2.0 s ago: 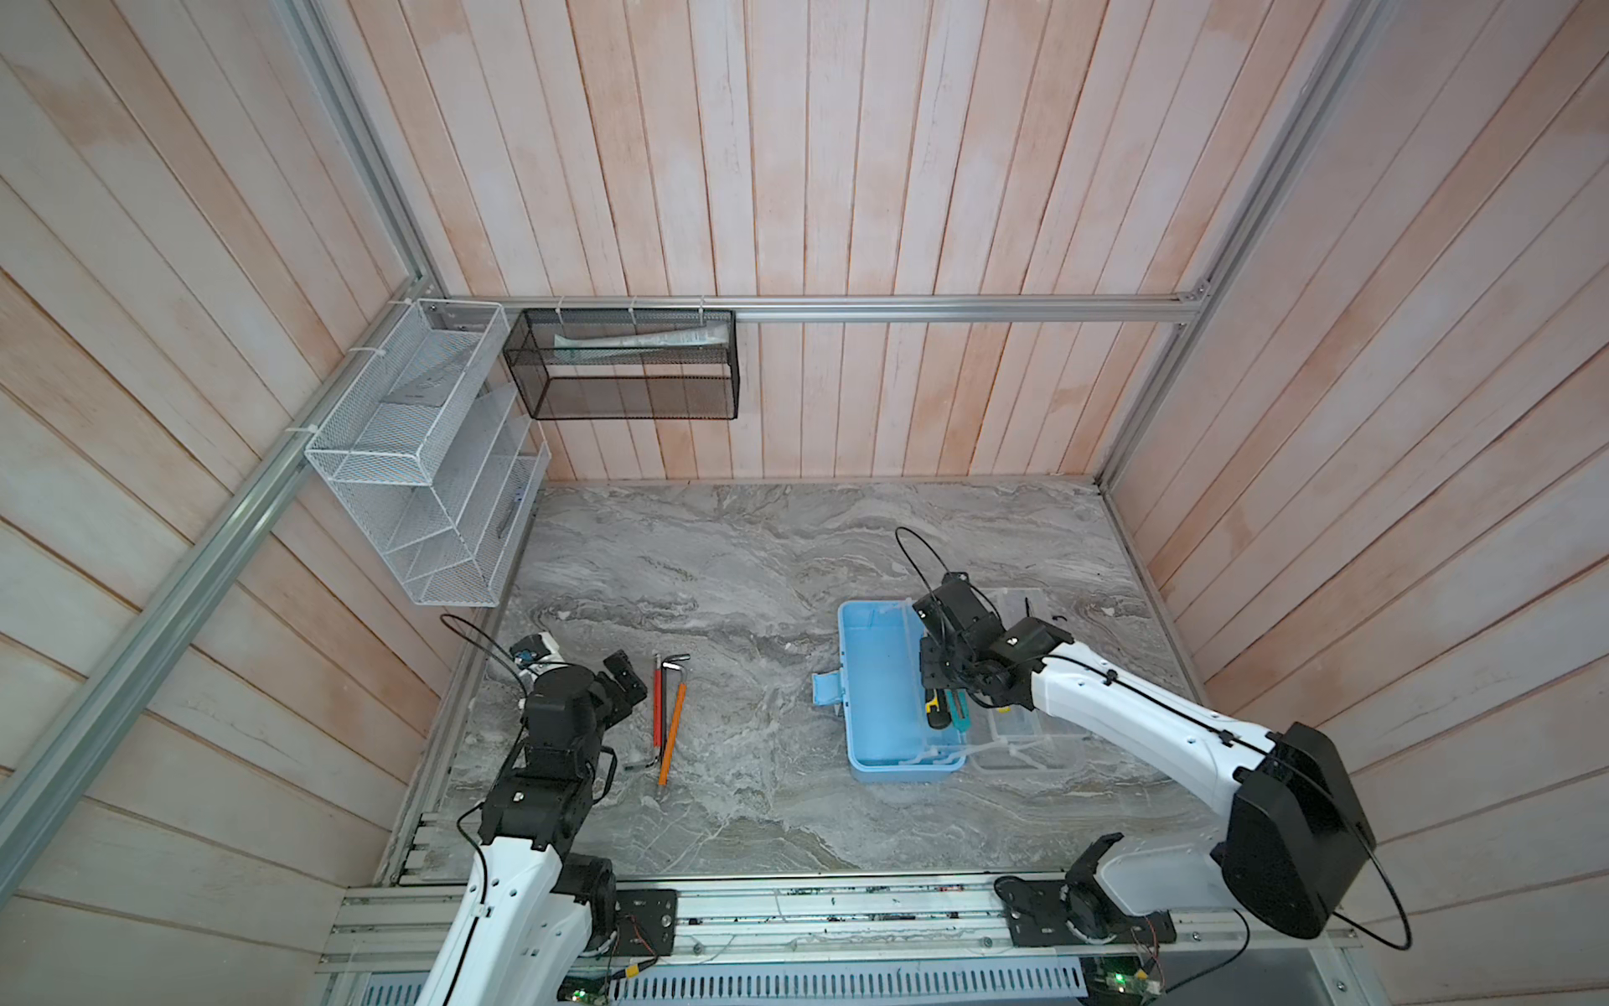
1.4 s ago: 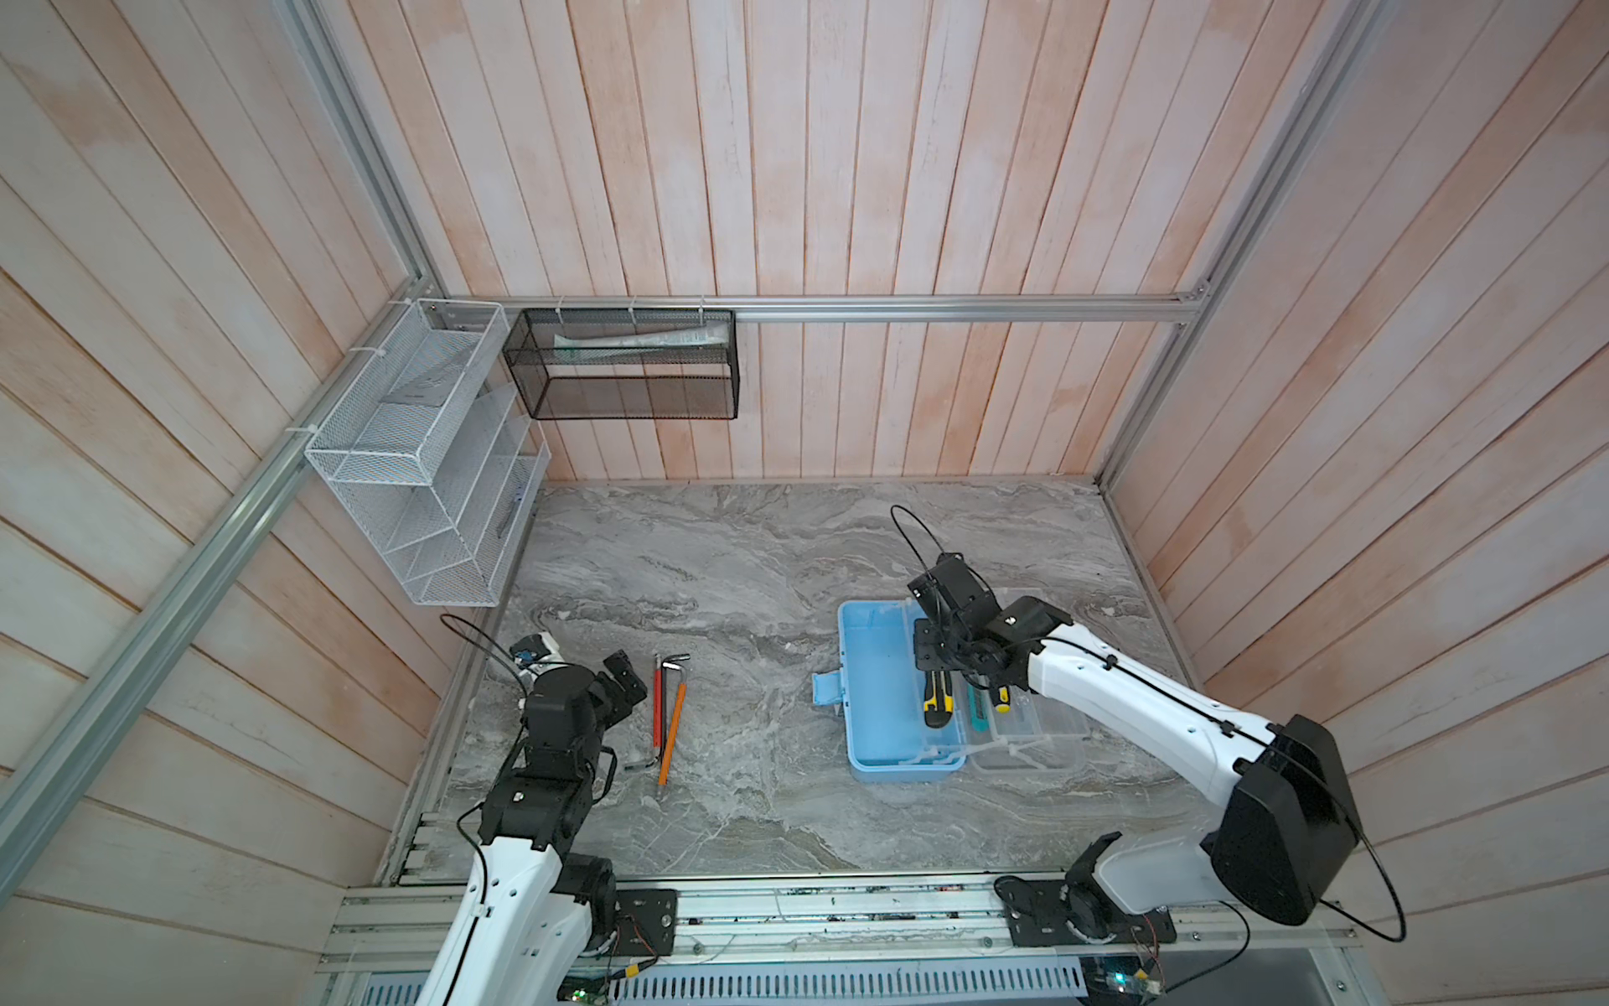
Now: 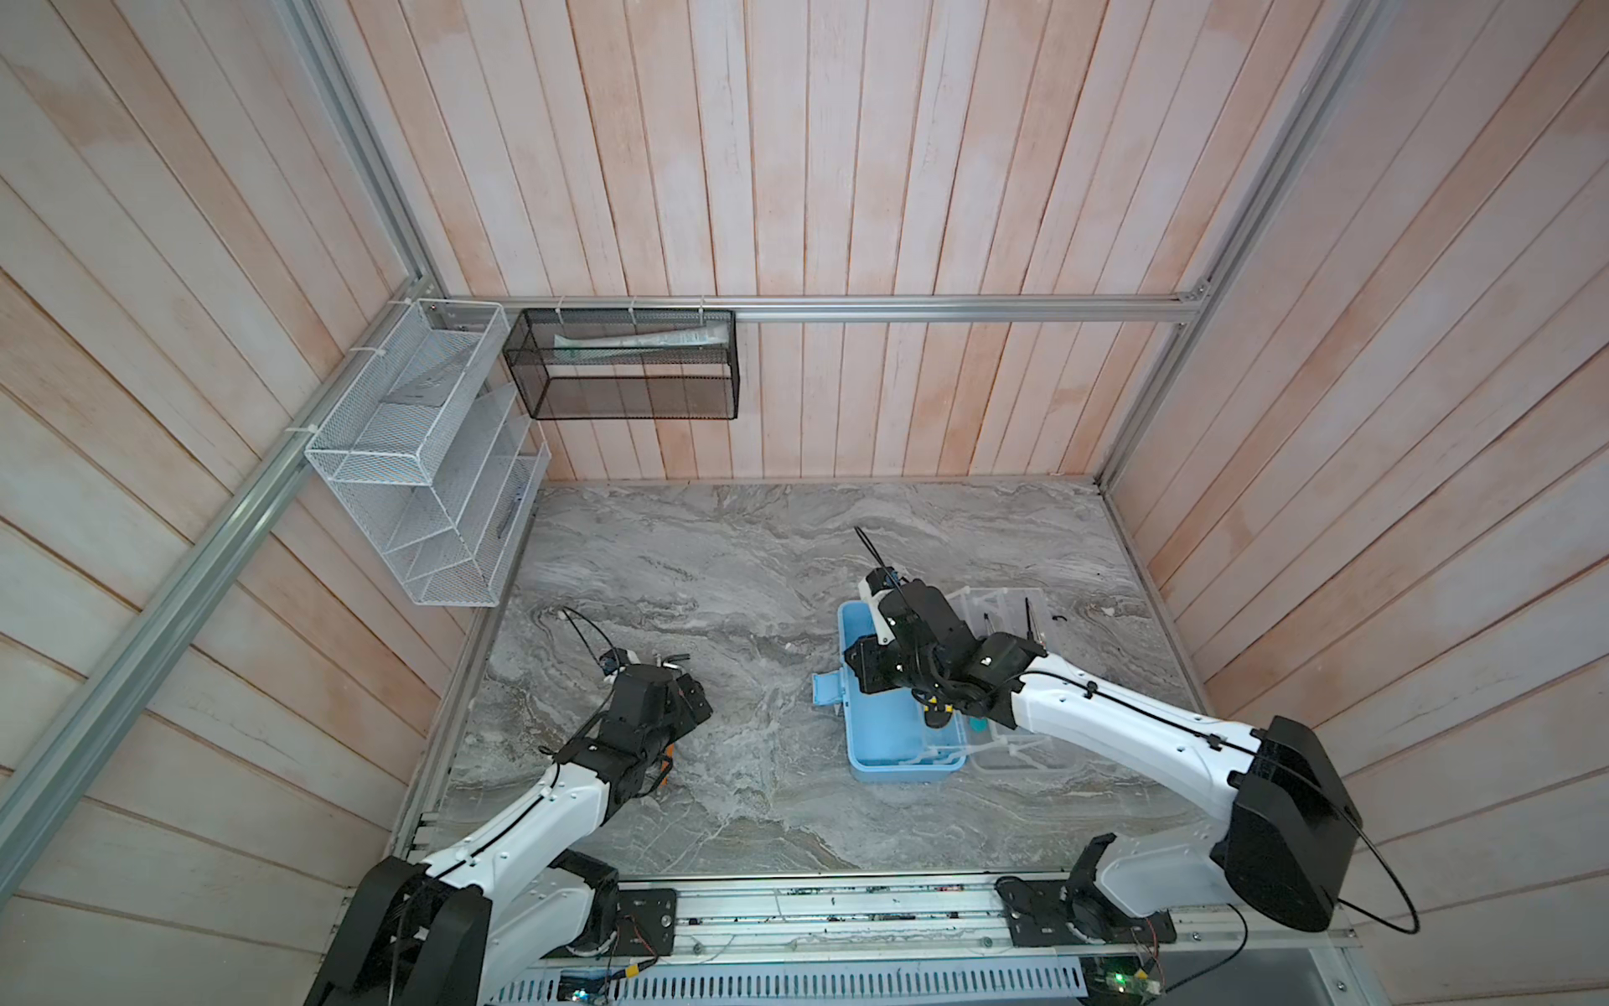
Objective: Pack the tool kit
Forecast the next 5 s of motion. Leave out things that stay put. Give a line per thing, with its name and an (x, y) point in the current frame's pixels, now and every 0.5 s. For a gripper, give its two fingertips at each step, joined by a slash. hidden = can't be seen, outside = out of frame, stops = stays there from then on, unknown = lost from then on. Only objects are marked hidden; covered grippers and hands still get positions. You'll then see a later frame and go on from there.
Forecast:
orange-handled hex key: (671, 729) (697, 724) (707, 722) (707, 722) (707, 722) (726, 715) (733, 709) (738, 708) (764, 702) (825, 681) (855, 692)
robot's left gripper: (650, 720)/(700, 687) (678, 724)/(728, 695) (636, 696)/(687, 662) (558, 702)/(615, 660) stops
robot's right gripper: (846, 655)/(856, 653) (847, 658)/(859, 656) (794, 670)/(809, 664) (702, 715)/(716, 704) (697, 714)/(707, 705) (701, 701)/(706, 696) (707, 694)/(719, 685) (709, 687)/(711, 685) (739, 675)/(741, 674) (804, 632)/(806, 631) (869, 645)/(871, 645)

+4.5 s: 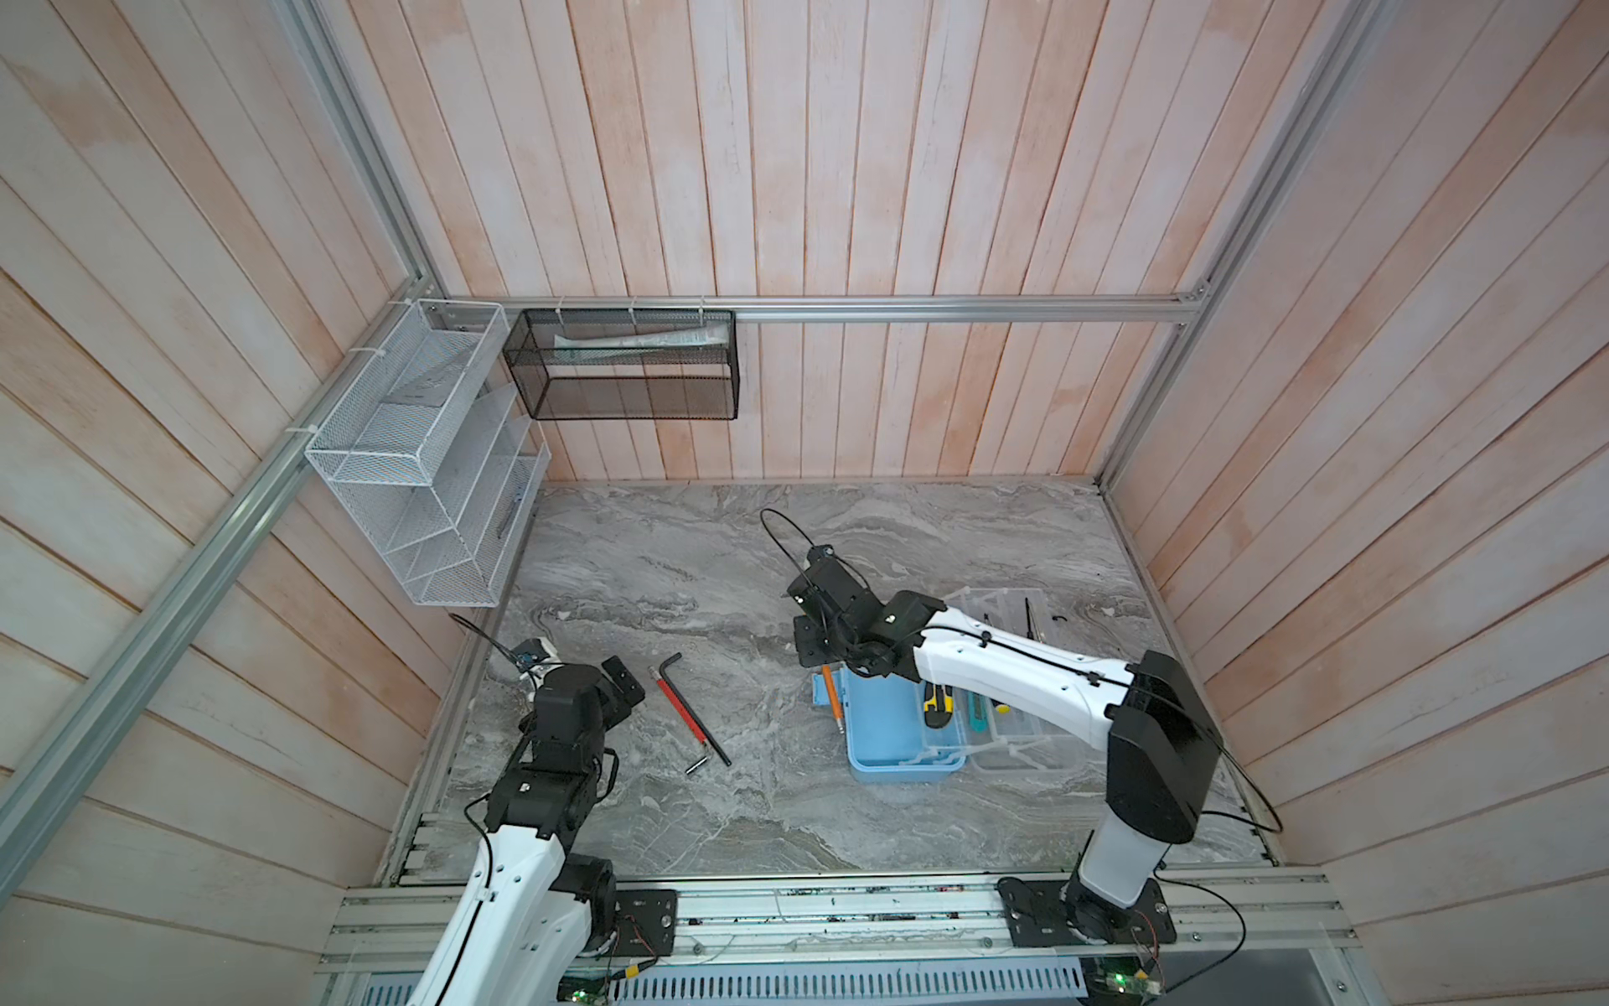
orange-handled hex key: (830, 679) (857, 693) (882, 706) stops
black hex key: (691, 709) (691, 709) (691, 709) (691, 709) (691, 709) (691, 709) (692, 709) (694, 709) (698, 705) (719, 696) (752, 689)
robot's right gripper: (812, 631)/(814, 630) (869, 646)/(872, 645) (875, 659)/(877, 659) (867, 663)/(871, 663) (859, 651)/(873, 650) (727, 660)/(740, 653) (688, 693)/(698, 685) (683, 706)/(690, 699) (685, 704)/(694, 696) (694, 691)/(695, 690) (739, 673)/(739, 673)

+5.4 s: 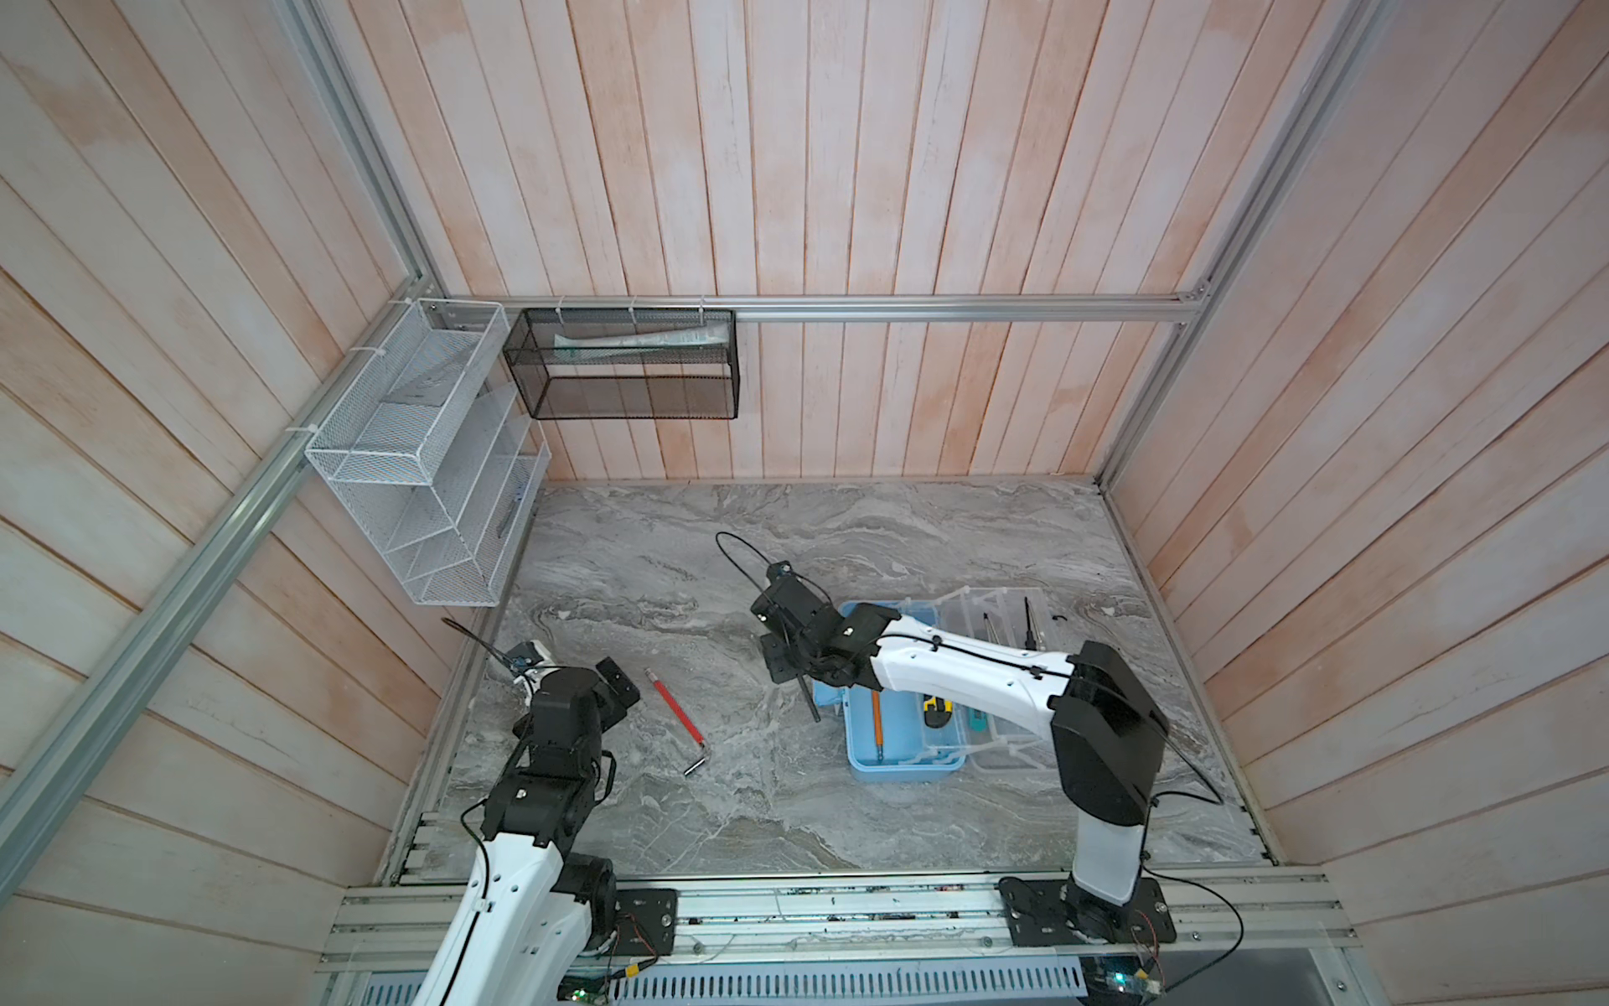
black hex key: (802, 669) (870, 679) (865, 684) stops
red-handled hex key: (684, 722) (684, 722) (684, 722) (684, 722) (684, 722) (684, 722) (684, 722) (684, 722) (684, 721) (687, 717) (707, 699)
robot's right gripper: (783, 644)/(784, 643) (867, 644)/(867, 644) (861, 656)/(861, 656) (854, 658)/(855, 658) (854, 662)/(864, 661) (791, 628)/(807, 623) (688, 708)/(703, 697) (668, 710)/(684, 700) (668, 712)/(684, 702) (683, 710)/(686, 708) (706, 700)/(708, 699)

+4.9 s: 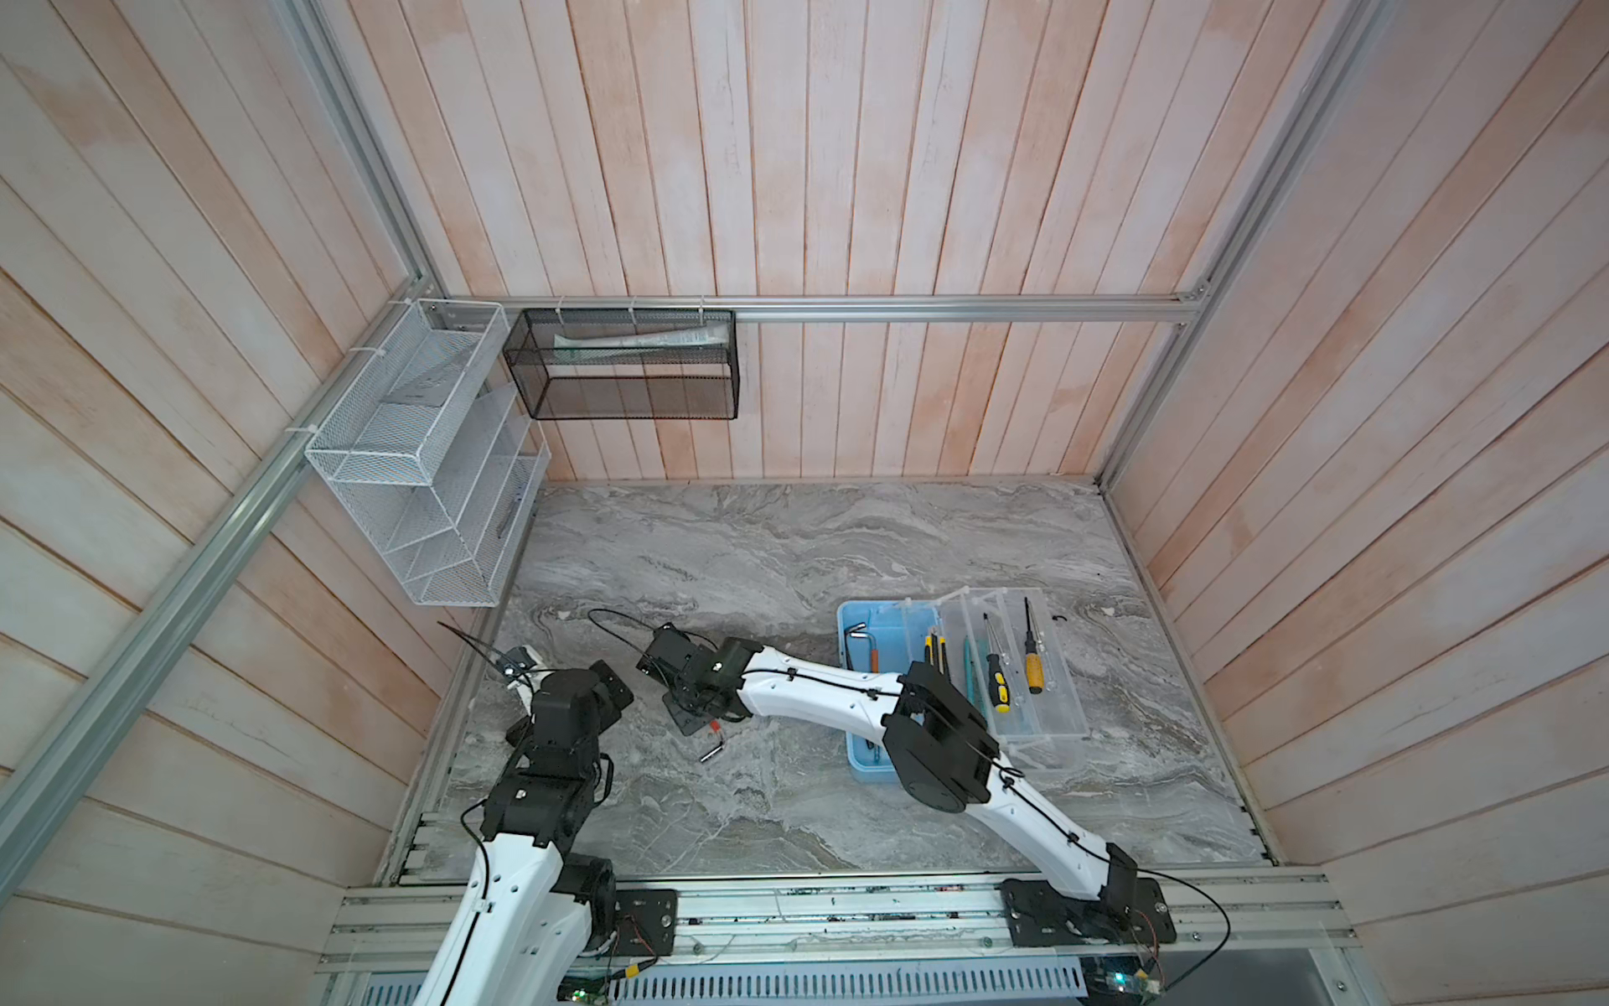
orange-handled hex key: (875, 699) (875, 699) (875, 699) (875, 699) (875, 699) (875, 699) (875, 699) (875, 699) (875, 699) (847, 701) (810, 704)
black hex key: (857, 689) (857, 689) (857, 689) (857, 689) (857, 689) (857, 689) (857, 689) (857, 689) (857, 689) (830, 690) (792, 692)
red-handled hex key: (696, 709) (738, 671) (817, 661) (855, 673) (873, 684) (881, 687) (886, 687) (893, 685) (895, 684) (867, 685) (830, 687)
blue toolbox with clear lid: (955, 684) (955, 684) (955, 684) (955, 684) (955, 684) (955, 684) (955, 684) (955, 684) (955, 684) (924, 686) (880, 689)
black and yellow utility knife: (935, 682) (935, 682) (935, 682) (935, 682) (935, 682) (935, 682) (935, 682) (935, 682) (935, 682) (905, 684) (863, 686)
teal utility knife: (975, 687) (975, 687) (975, 687) (975, 687) (975, 687) (975, 687) (975, 687) (975, 687) (975, 687) (944, 689) (900, 691)
black and yellow screwdriver: (996, 669) (996, 669) (996, 669) (996, 669) (996, 669) (996, 669) (996, 669) (996, 669) (996, 669) (963, 671) (918, 674)
orange-handled screwdriver: (1031, 649) (1031, 649) (1031, 649) (1031, 649) (1031, 649) (1031, 649) (1031, 649) hidden (1031, 649) (999, 652) (956, 656)
robot's left gripper: (542, 709)/(600, 666) (543, 705)/(602, 664) (543, 704)/(602, 662) (546, 702)/(604, 661) (546, 701)/(604, 661) (546, 700)/(605, 660) (560, 693)/(618, 657) (689, 664)/(751, 653) (778, 632)/(840, 635) (794, 670)/(852, 679) (722, 683)/(781, 683)
robot's right gripper: (694, 702)/(695, 701) (729, 657)/(731, 656) (820, 640)/(822, 640) (869, 653)/(871, 652) (884, 666)/(885, 665) (888, 669)/(890, 669) (884, 669)/(894, 664) (883, 632)/(901, 629) (940, 600)/(962, 601) (976, 574)/(998, 578) (1012, 579)/(1030, 587)

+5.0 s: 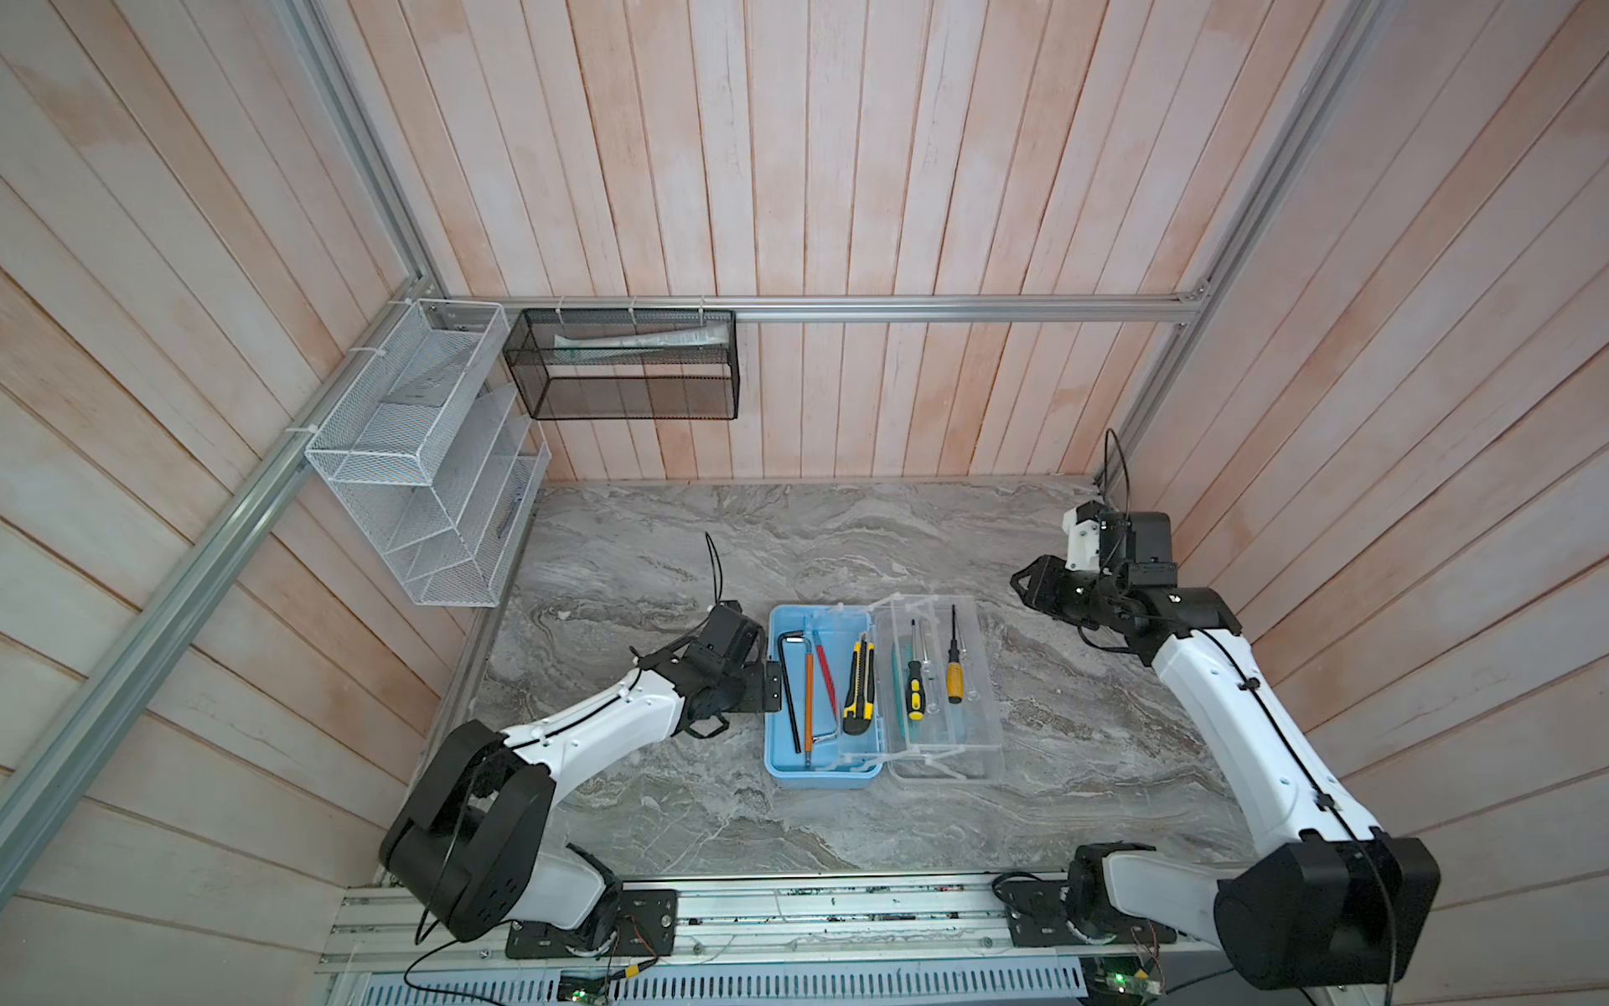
blue toolbox with clear lid: (877, 689) (876, 689) (875, 689) (874, 689) (873, 689) (872, 689) (868, 683) (855, 680) (839, 680) (825, 686) (817, 692)
black and yellow utility knife: (860, 687) (858, 687) (855, 687) (852, 687) (848, 687) (845, 687) (824, 685) (805, 688) (793, 690) stops
teal utility knife: (898, 692) (895, 692) (893, 692) (890, 692) (886, 692) (882, 692) (861, 690) (843, 691) (832, 692) hidden hidden
black and yellow screwdriver: (915, 674) (913, 674) (911, 674) (906, 672) (900, 669) (895, 666) (853, 664) (827, 668) (807, 673) stops
orange-handled screwdriver: (953, 656) (951, 656) (948, 656) (943, 654) (936, 652) (930, 649) (892, 647) (865, 648) (845, 652) (835, 658) (825, 664)
robot's left gripper: (718, 685)/(778, 685) (680, 661)/(738, 651) (703, 689)/(726, 685) (739, 693)/(751, 692) (748, 690)/(760, 689) (747, 694)/(759, 693) (747, 692)/(759, 692) (745, 690)/(757, 689) (743, 695)/(755, 693) (715, 684)/(732, 681) (687, 683)/(733, 671)
robot's right gripper: (1013, 579)/(1031, 587) (1005, 642)/(1016, 649) (993, 665)/(993, 665) (977, 675)/(977, 675) (969, 673)/(970, 673) (973, 659)/(973, 659) (959, 634)/(959, 634) (913, 628)/(914, 628) (855, 624)/(855, 624) (778, 623)/(778, 623) (758, 582)/(759, 582)

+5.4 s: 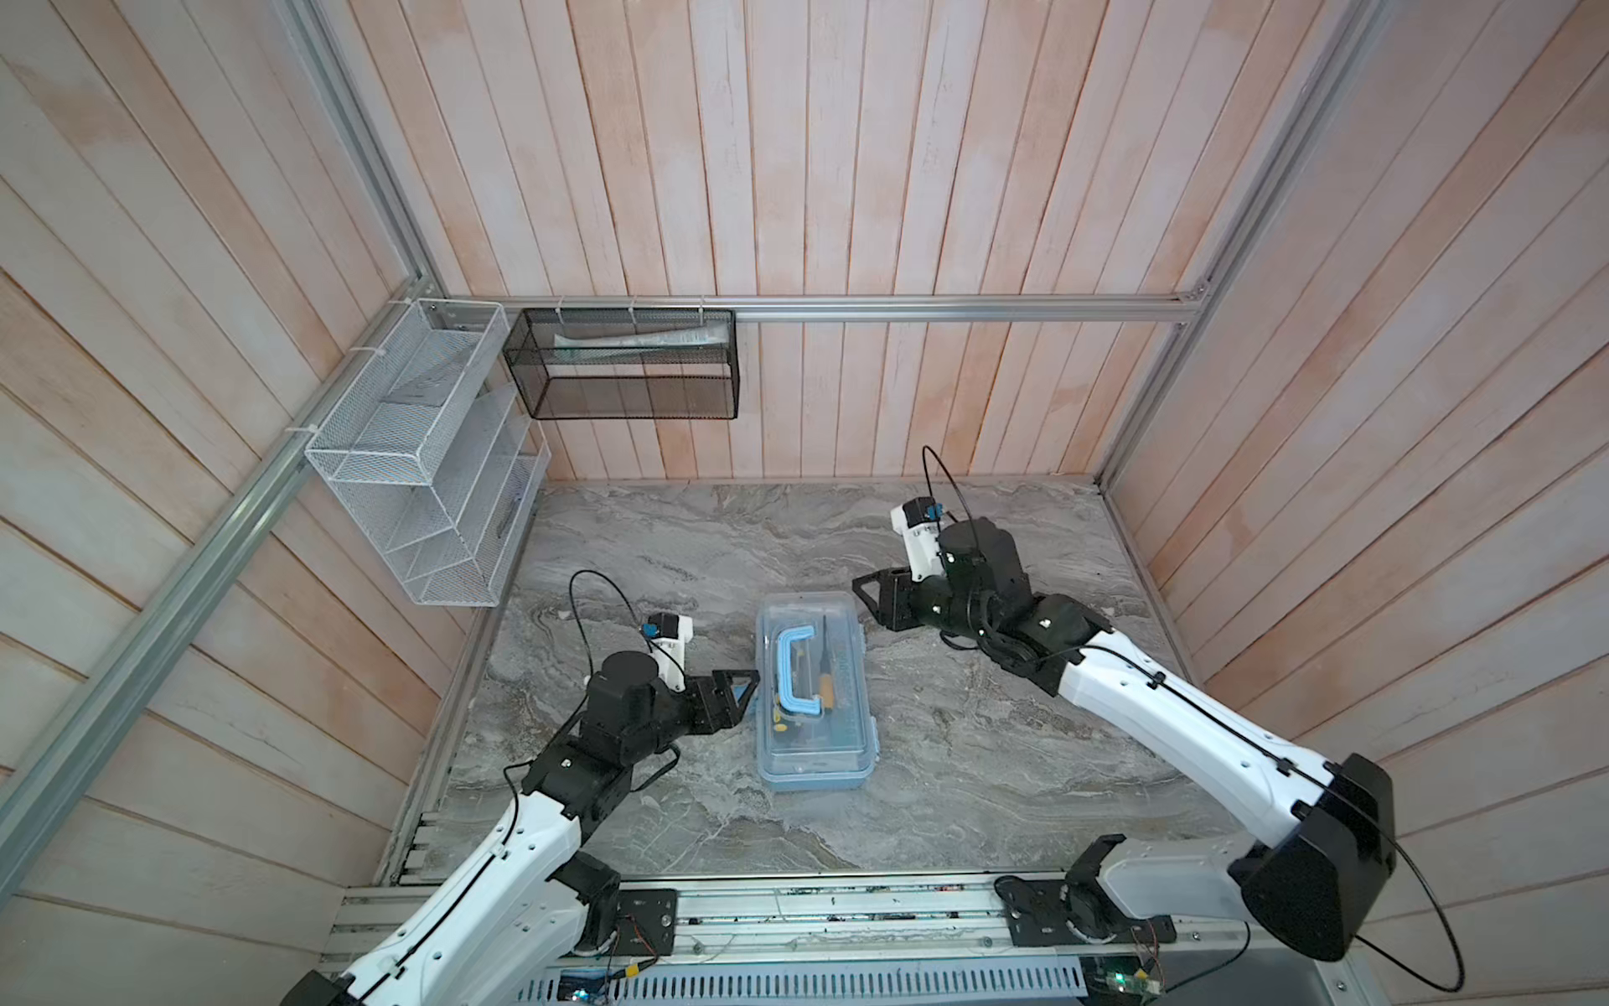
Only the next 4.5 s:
black and yellow utility knife: (784, 692) (784, 692) (784, 692) (784, 692) (784, 692) (808, 698) stops
robot's left gripper: (716, 680)/(758, 676) (738, 709)/(783, 710) (735, 705)/(781, 704) (736, 687)/(783, 683) (746, 672)/(781, 668) (786, 696)/(812, 696) (740, 676)/(792, 667) (709, 716)/(747, 698) (726, 706)/(752, 694) (746, 688)/(768, 680)
robot's right gripper: (854, 584)/(876, 581) (873, 631)/(901, 627) (874, 624)/(903, 616) (851, 644)/(878, 635) (830, 633)/(855, 623) (838, 627)/(863, 618) (854, 633)/(878, 624) stops

